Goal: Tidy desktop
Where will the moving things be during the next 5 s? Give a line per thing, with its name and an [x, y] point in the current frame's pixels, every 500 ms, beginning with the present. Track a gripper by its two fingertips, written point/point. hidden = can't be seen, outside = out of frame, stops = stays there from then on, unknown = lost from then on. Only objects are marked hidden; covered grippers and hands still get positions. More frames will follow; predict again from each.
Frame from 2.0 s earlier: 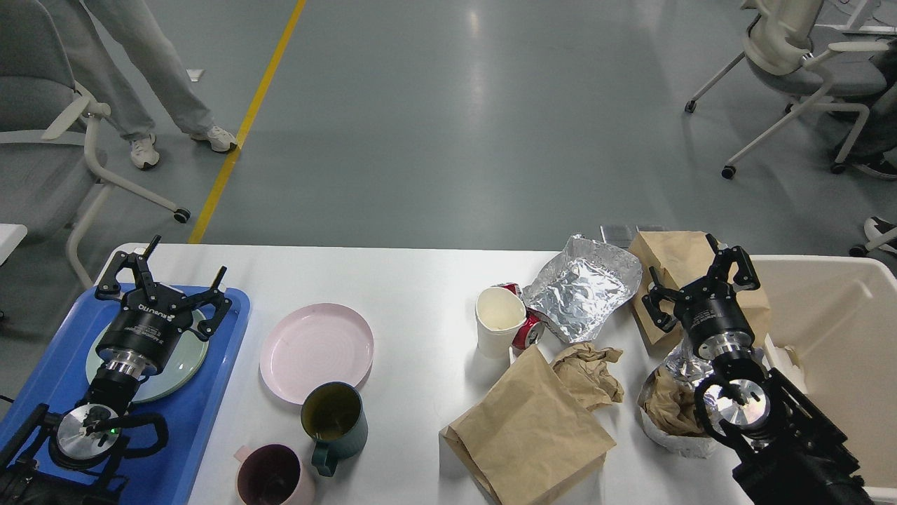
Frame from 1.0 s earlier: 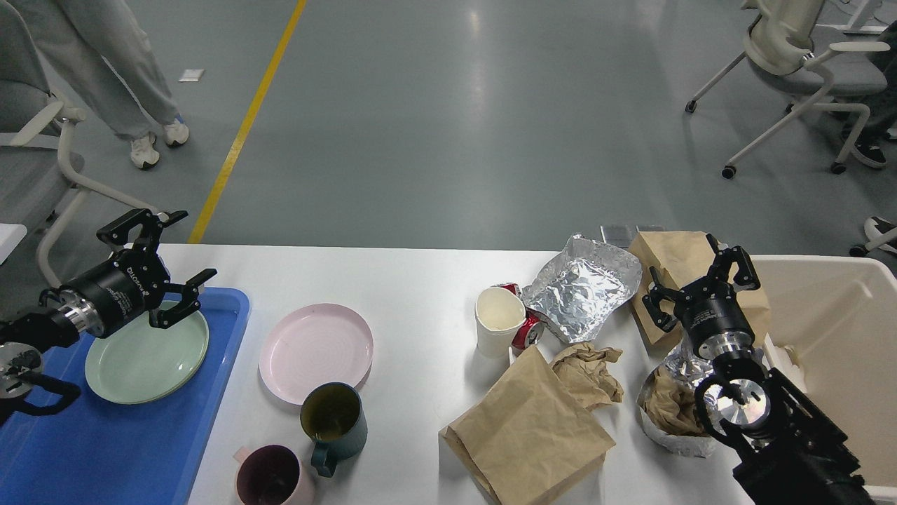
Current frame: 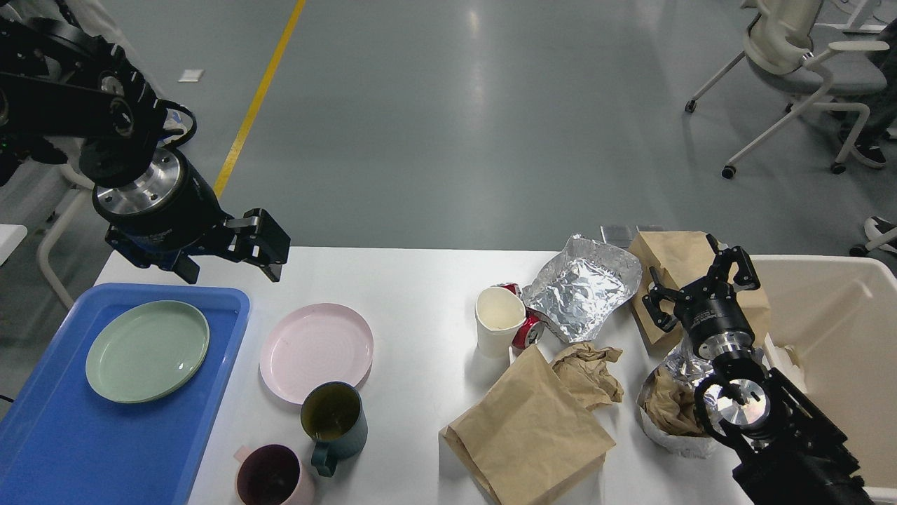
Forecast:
pink mug: [273, 477] [273, 477] [273, 477] [273, 477] [273, 477] [275, 479] [279, 483] [234, 434] [174, 369] [56, 343] [18, 382]
robot's left gripper: [273, 269]/[199, 271] [317, 277]/[229, 276] [296, 314]/[214, 327] [261, 422]/[190, 440] [281, 477]/[221, 490] [266, 491]/[241, 494] [253, 496]/[253, 496] [228, 449]/[228, 449] [191, 337]/[191, 337] [44, 352]/[44, 352] outside

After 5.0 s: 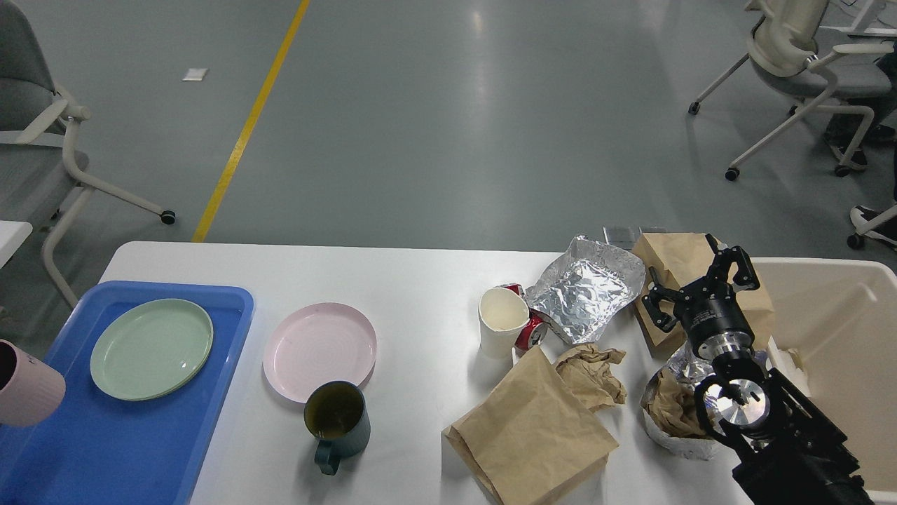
pink mug: [17, 383] [25, 437] [31, 451] [35, 456] stops
robot's left gripper: outside outside outside [44, 458]/outside [13, 434]/outside [70, 277]/outside [287, 249]/[204, 247] [295, 280]/[211, 288] [290, 388]/[224, 397] [318, 415]/[262, 423] [318, 420]/[293, 425]

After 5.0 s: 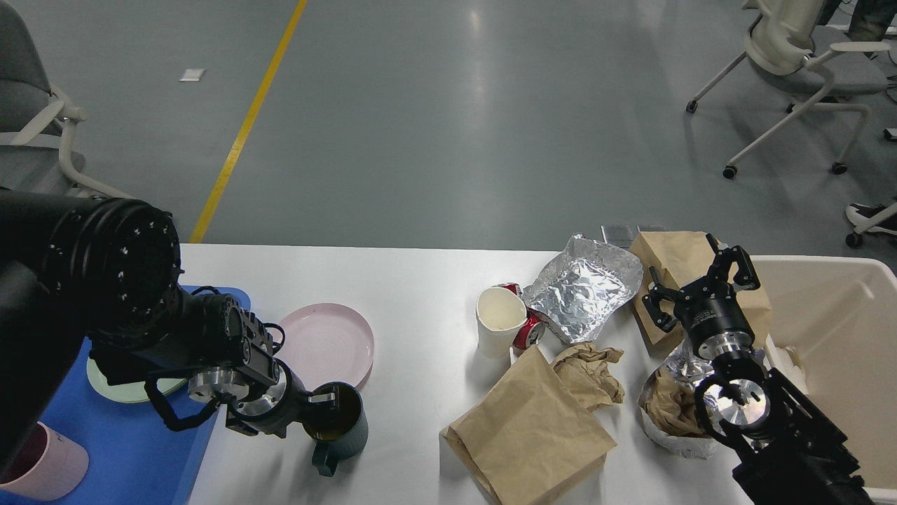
dark teal mug: [335, 425] [331, 426] [309, 396] [273, 325] [149, 302] [102, 392] [121, 437] [133, 440] [140, 440] stops
robot's left gripper: [319, 420]/[293, 425] [305, 425]/[305, 425] [288, 401]/[288, 401] [244, 324]/[244, 324] [123, 297]/[123, 297] [69, 388]/[69, 388] [91, 439]/[91, 439] [137, 425]/[78, 443] [137, 424]/[72, 446] [121, 404]/[51, 424] [195, 279]/[114, 279]

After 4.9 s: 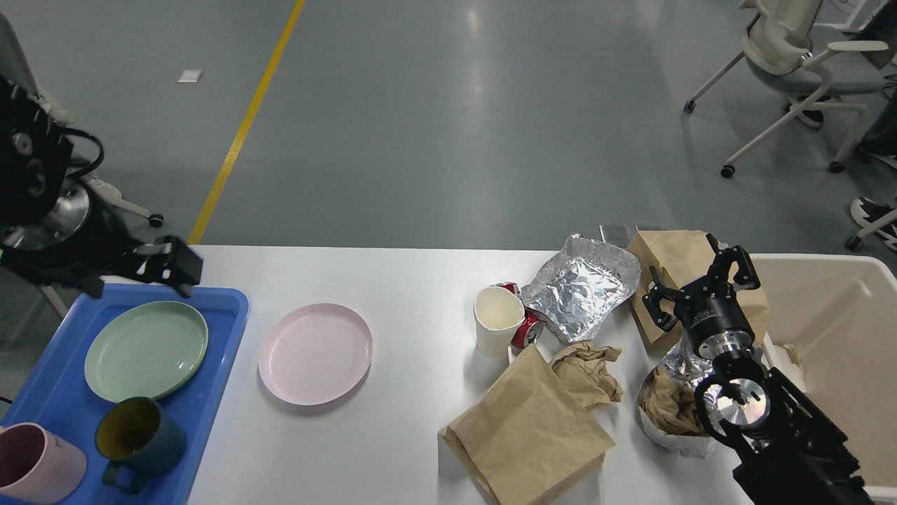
pink plate: [317, 353] [317, 353] [317, 353] [317, 353] [318, 353] [320, 353] [322, 353] [322, 335] [314, 259] [191, 257] [144, 307]
robot's left gripper: [161, 303]/[81, 305] [316, 252]/[233, 257] [308, 299]/[248, 319] [298, 356]/[260, 398] [292, 370]/[265, 404] [286, 390]/[282, 395] [284, 396]/[284, 396] [283, 384]/[283, 384] [258, 306]/[258, 306] [142, 286]/[142, 286] [91, 359]/[91, 359]

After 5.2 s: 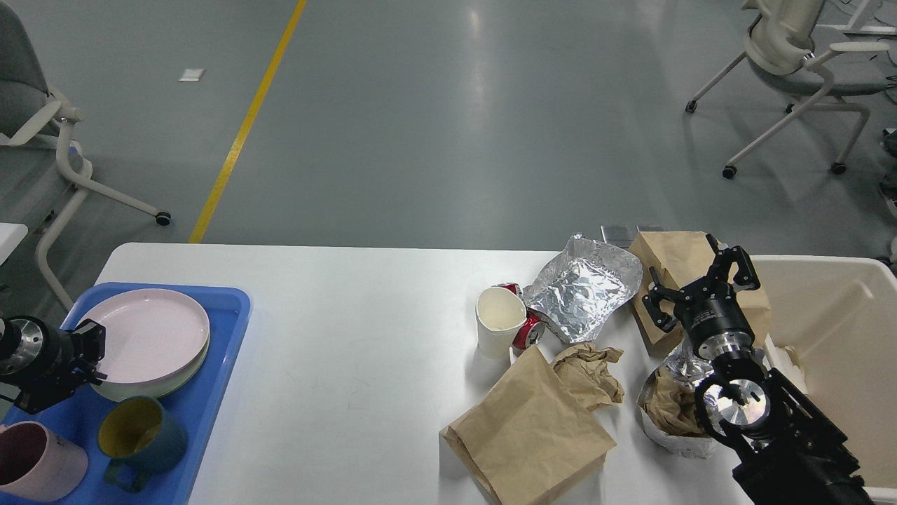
robot's left gripper: [91, 378]/[91, 378] [83, 384]/[83, 384] [81, 350]/[46, 393] [106, 245]/[92, 301] [161, 166]/[218, 194] [134, 202]/[201, 214] [130, 209]/[197, 221] [151, 228]/[215, 240] [164, 233]/[227, 247] stops

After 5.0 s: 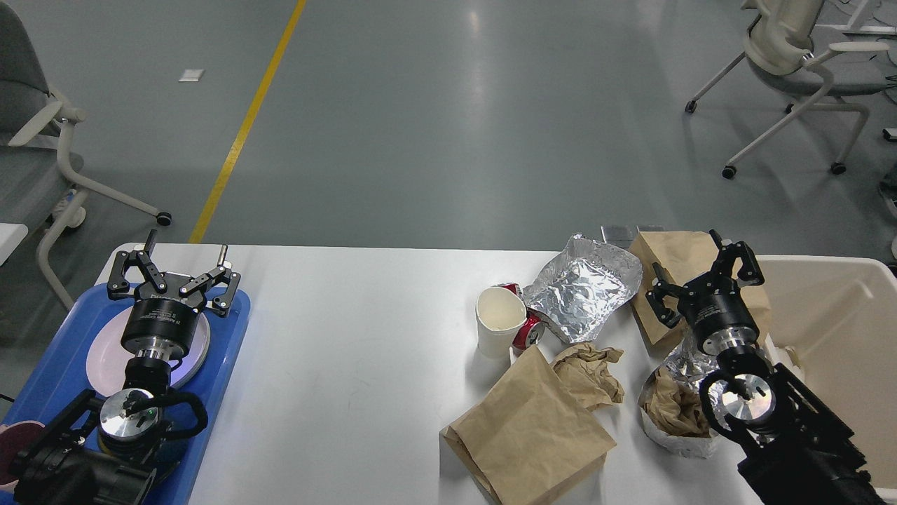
robot's right gripper: [707, 229]/[656, 259] [762, 192]/[707, 226] [740, 200]/[688, 234] [729, 196]/[679, 232] [739, 167]/[688, 207] [665, 189]/[664, 241] [658, 242]/[721, 247] [705, 319]/[793, 314] [714, 303]/[799, 298] [737, 343]/[818, 354] [708, 258]/[778, 253]

